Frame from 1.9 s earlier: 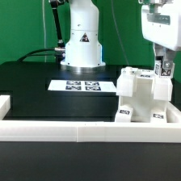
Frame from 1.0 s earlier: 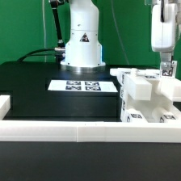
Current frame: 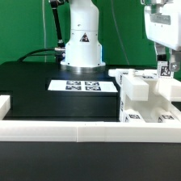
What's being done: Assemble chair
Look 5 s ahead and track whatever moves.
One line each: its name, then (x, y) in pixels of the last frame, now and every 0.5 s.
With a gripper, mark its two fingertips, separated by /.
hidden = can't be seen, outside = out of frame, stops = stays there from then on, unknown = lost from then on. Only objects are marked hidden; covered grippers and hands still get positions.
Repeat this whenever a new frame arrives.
white tagged cube nut: (166, 70) (166, 70) (166, 70) (166, 70) (165, 70) (164, 69) (166, 69) (167, 70) (168, 70) (168, 70) (170, 70)
gripper: (163, 63)/(172, 69) (157, 64)/(178, 68) (151, 65)/outside (149, 65)/outside (153, 66)/(176, 67) (157, 66)/(172, 67) (158, 65)/(171, 67) (160, 65)/(170, 68) (162, 65)/(168, 68) (164, 65)/(166, 68) (167, 65)/(167, 68)

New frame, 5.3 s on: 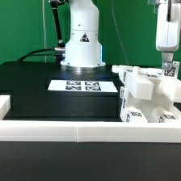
white chair assembly: (150, 95) (146, 96) (145, 96) (145, 96) (145, 96) (145, 96) (145, 96) (146, 96) (147, 96) (148, 96) (148, 95)
white tagged cube nut: (171, 70) (165, 70) (165, 70) (165, 70) (165, 70) (164, 70) (164, 70) (165, 70) (166, 70) (168, 70) (168, 70)
gripper: (168, 65)/(168, 67) (164, 63)/(173, 70) (160, 64)/(179, 70) (152, 64)/outside (149, 65)/outside (155, 66)/(173, 67) (157, 66)/(171, 67) (158, 66)/(171, 68) (159, 65)/(170, 68) (162, 65)/(168, 68) (164, 65)/(166, 68)

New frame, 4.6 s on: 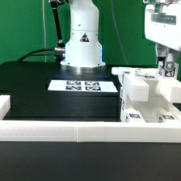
gripper: (163, 65)/(168, 68) (165, 65)/(166, 67) (165, 64)/(167, 68) (164, 59)/(172, 65) (164, 57)/(174, 64) (162, 56)/(175, 63) (157, 52)/(172, 57) (150, 49)/(177, 52) (147, 51)/(178, 54) (147, 48)/(176, 49) (146, 49)/(175, 50)

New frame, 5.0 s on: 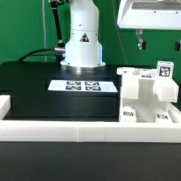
gripper: (146, 49)/(175, 50) (131, 52)/(157, 52) (129, 53)/(155, 53) (118, 63)/(142, 63) (114, 72)/(138, 73) (112, 78)/(136, 80) (107, 78)/(130, 79) (109, 80)/(133, 80) (112, 83)/(136, 83) (110, 89)/(133, 89) (113, 93)/(136, 93)

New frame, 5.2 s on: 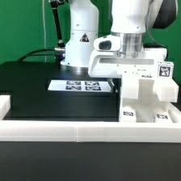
white tagged cube nut: hidden (122, 93) (117, 86) (114, 71) (116, 59) (124, 55) (124, 55) (129, 52) (128, 55) (128, 57) (130, 59)
gripper: (115, 93)/(134, 93) (118, 93)/(128, 93) (107, 88)/(118, 88) (109, 71)/(119, 71) (110, 60)/(121, 59) (117, 55)/(129, 54) (118, 55)/(130, 54) (121, 53)/(134, 52) (119, 55)/(132, 55) (119, 57)/(132, 57) (122, 60)/(135, 59)

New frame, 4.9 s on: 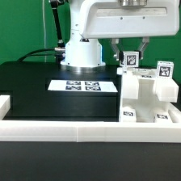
white tagged cube nut: (130, 59) (131, 61) (132, 64) (131, 64) (131, 64) (130, 64) (129, 64) (128, 64) (129, 64) (131, 64) (130, 65)
gripper: (122, 60)/(135, 59) (123, 61)/(136, 60) (124, 64)/(137, 63) (122, 64)/(135, 64) (122, 64)/(135, 64) (122, 64)/(136, 64) (122, 64)/(136, 64) (124, 64)/(136, 65) (126, 63)/(136, 65) (129, 63)/(137, 65) (124, 63)/(143, 66)

